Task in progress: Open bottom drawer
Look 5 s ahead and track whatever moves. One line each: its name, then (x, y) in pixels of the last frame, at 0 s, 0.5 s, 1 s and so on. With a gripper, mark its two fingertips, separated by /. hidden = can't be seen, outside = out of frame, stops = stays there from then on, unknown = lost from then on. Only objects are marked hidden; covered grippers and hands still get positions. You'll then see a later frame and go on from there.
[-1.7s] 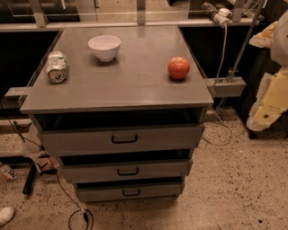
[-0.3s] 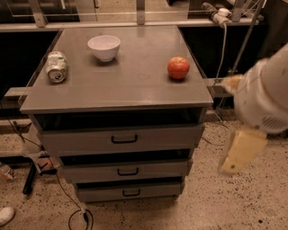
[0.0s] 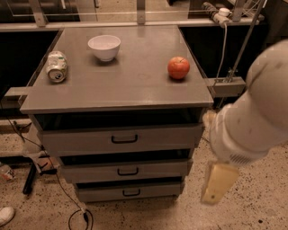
robot gripper with yellow fingers: (207, 202)/(204, 117) (208, 214)/(203, 129) (190, 221)/(193, 147) (166, 223)/(178, 164) (158, 220)/(173, 166) (153, 222)/(170, 169) (149, 221)/(167, 173) (145, 220)/(165, 178) (144, 221)/(164, 181) (141, 217)/(161, 181) (141, 213)/(161, 181)

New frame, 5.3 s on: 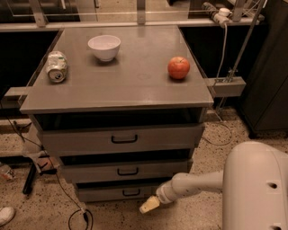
gray drawer with black handle: (130, 190) (130, 190) (130, 190) (130, 190) (130, 191) (130, 192) (130, 194) (130, 196) (130, 199) stops
robot gripper with yellow fingers: (142, 212)/(162, 181) (142, 210)/(163, 180) (146, 204)/(164, 177) (145, 203)/(161, 179) (144, 206)/(158, 181) (143, 210)/(156, 185) (143, 213)/(156, 188) (145, 217)/(157, 192) (147, 221)/(160, 197) (147, 222)/(160, 199) (146, 223)/(158, 199)

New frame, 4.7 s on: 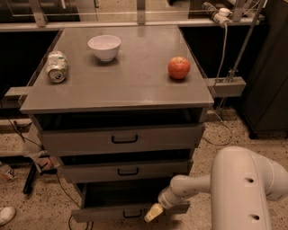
gray drawer with black handle: (130, 201) (130, 202) (130, 204) (131, 206) (131, 208) (131, 210) stops
robot gripper with yellow fingers: (147, 220)/(159, 196) (146, 225)/(157, 200) (147, 228)/(158, 205) (150, 228)/(162, 211) (158, 228)/(169, 219) (163, 228)/(174, 224) (162, 228)/(173, 225) (162, 228)/(172, 225) (165, 228)/(175, 227) (168, 228)/(179, 228) (172, 228)/(182, 228)

